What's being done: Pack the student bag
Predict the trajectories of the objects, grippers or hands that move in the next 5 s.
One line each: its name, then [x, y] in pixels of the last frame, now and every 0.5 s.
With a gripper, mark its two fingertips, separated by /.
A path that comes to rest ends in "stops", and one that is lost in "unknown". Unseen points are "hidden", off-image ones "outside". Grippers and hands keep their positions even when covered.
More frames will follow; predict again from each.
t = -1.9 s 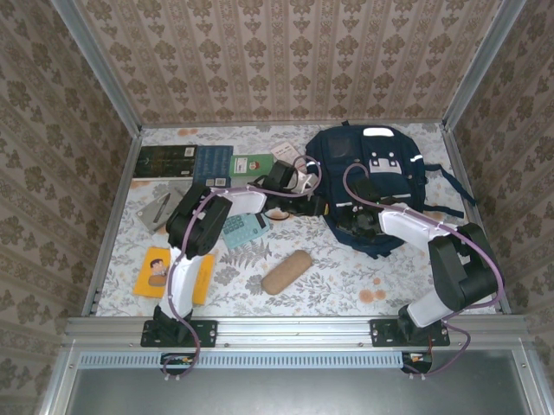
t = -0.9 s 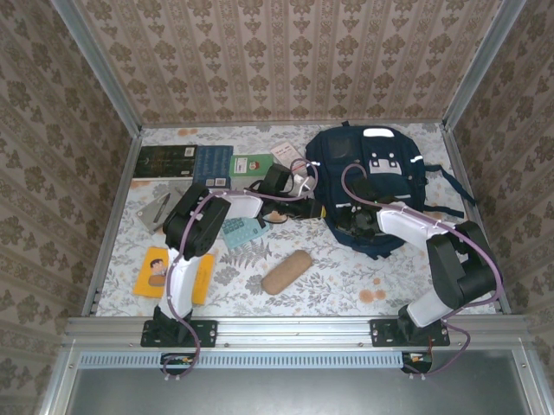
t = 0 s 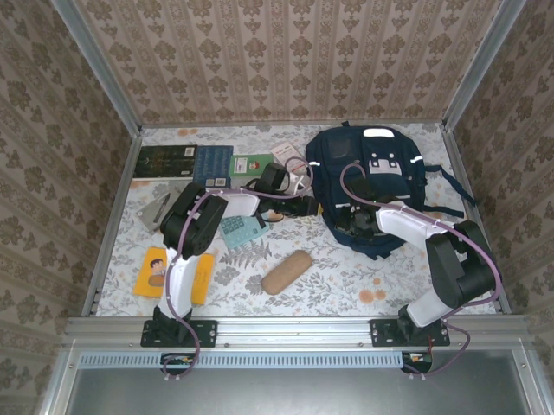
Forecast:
robot's left gripper: [314, 213]/[321, 212] [318, 205]/[326, 204] [318, 219]/[325, 218] [318, 221]/[320, 221] [318, 221]/[319, 221] [310, 211]/[310, 211] [309, 209]/[313, 209] [306, 216]/[313, 220] [306, 214]/[315, 221] [311, 212]/[311, 212] [298, 189]/[298, 189]

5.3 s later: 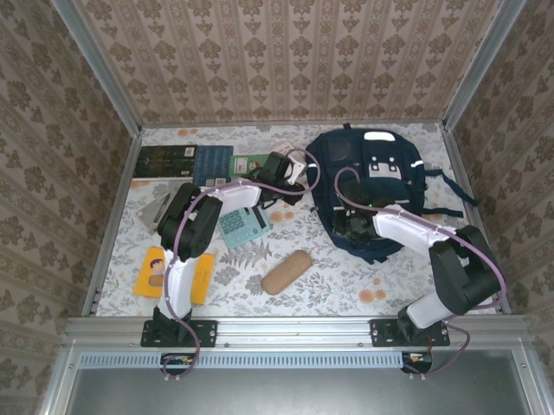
robot's left gripper: [297, 190]/[301, 192] [285, 188]/[294, 191] [282, 192]/[291, 194] [300, 199]/[309, 203] [309, 202]/[319, 210] [312, 203]/[321, 211] [314, 202]/[314, 202] [302, 194]/[311, 201] [308, 207]/[319, 218] [311, 198]/[322, 209] [316, 202]/[316, 202]
robot's right gripper: [339, 232]/[343, 233] [317, 224]/[330, 223] [332, 225]/[332, 225] [335, 218]/[335, 218] stops

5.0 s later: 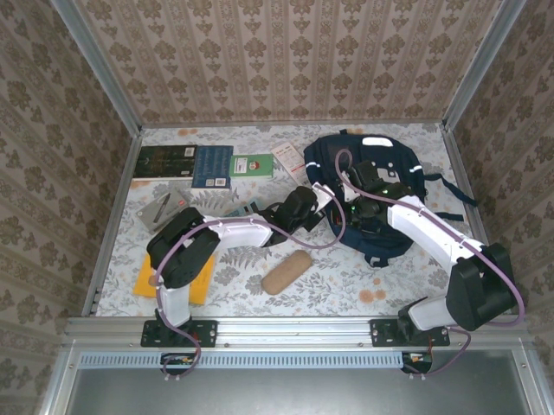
robot's left gripper: [316, 202]/[316, 202] [296, 185]/[296, 185] [301, 188]/[309, 190] [313, 200]/[320, 197] [322, 203]/[328, 200] [323, 210]/[326, 207] [323, 208]/[325, 206] [324, 207]/[324, 207] [313, 193]/[313, 193] [306, 196]/[309, 193] [310, 209]/[320, 215]

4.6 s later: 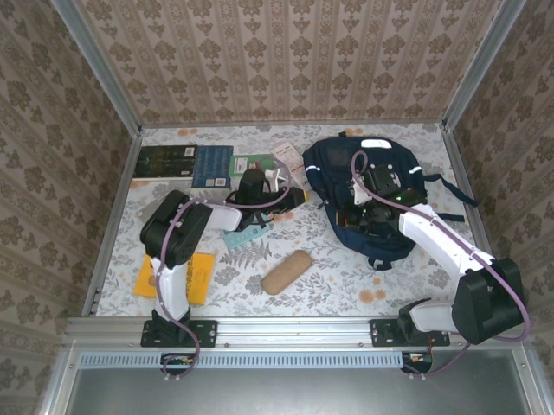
robot's left gripper: [305, 200]/[309, 198] [308, 211]/[317, 218] [314, 211]/[322, 221] [317, 202]/[324, 210] [320, 206]/[320, 206] [307, 192]/[307, 192] [300, 190]/[302, 190] [290, 186]/[304, 189] [293, 180]/[308, 185] [281, 182]/[297, 185] [292, 188]/[308, 192]
robot's right gripper: [339, 220]/[339, 220] [339, 220]/[339, 220] [339, 220]/[339, 220] [340, 221]/[340, 221] [340, 221]/[340, 221] [339, 219]/[339, 219] [340, 221]/[340, 221] [334, 215]/[346, 217] [366, 232]/[380, 238] [366, 232]/[381, 241] [371, 221]/[371, 221]

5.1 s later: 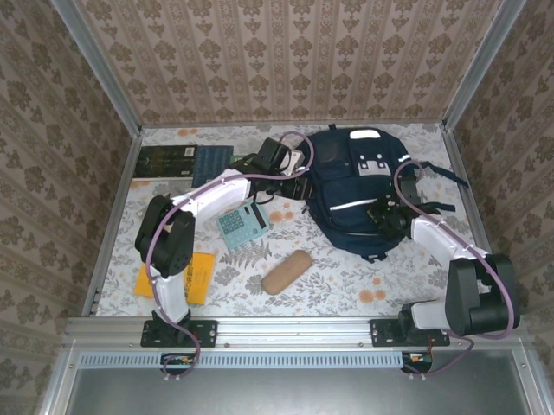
navy backpack: [358, 189] [355, 195] [360, 204] stops
yellow book: [174, 275] [174, 275] [174, 275] [174, 275] [174, 275] [174, 275] [174, 275] [174, 275] [188, 250] [197, 233] [197, 233]
brown glasses case: [287, 272] [287, 272] [281, 274] [276, 274] stops
light blue calculator: [243, 223] [243, 223] [243, 223] [243, 223] [243, 223] [243, 223] [243, 223] [243, 223] [252, 218] [257, 215] [257, 215]
pale pink booklet: [293, 164] hidden [306, 157] stops
robot's left gripper: [292, 187]/[307, 191] [287, 190]/[301, 190] [306, 181]/[318, 181] [303, 165]/[317, 165] [249, 152]/[267, 150] [211, 176]/[228, 171] [170, 223]/[186, 210] [169, 270]/[181, 255] [190, 246]/[200, 233] [191, 240]/[205, 227] [177, 258]/[186, 249]
robot's right gripper: [369, 215]/[369, 215] [360, 194]/[360, 194] [332, 218]/[332, 218] [318, 204]/[320, 205] [315, 222]/[320, 222] [306, 199]/[317, 199] [250, 207]/[262, 203] [217, 240]/[226, 234] [233, 232]/[244, 226] [234, 226]/[244, 221] [220, 216]/[222, 215]

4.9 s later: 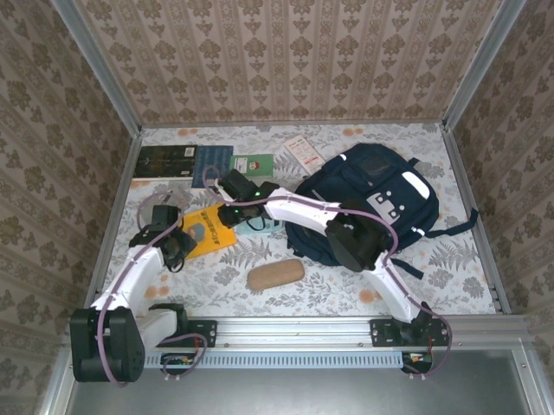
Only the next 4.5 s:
yellow book: [197, 233] [197, 233] [208, 233] [209, 233] [209, 234] [208, 236] [210, 234] stops
robot's left gripper: [179, 255]/[188, 245] [177, 258]/[184, 250] [175, 241]/[186, 231] [184, 258]/[200, 242] [186, 259]/[200, 242] [188, 257]/[201, 239] [192, 246]/[205, 230] [193, 246]/[206, 230] [190, 243]/[202, 227] [179, 269]/[191, 250]
robot's right gripper: [224, 218]/[226, 217] [223, 229]/[225, 228] [226, 262]/[230, 259] [225, 218]/[234, 213] [226, 230]/[234, 225] [224, 232]/[232, 228] stops

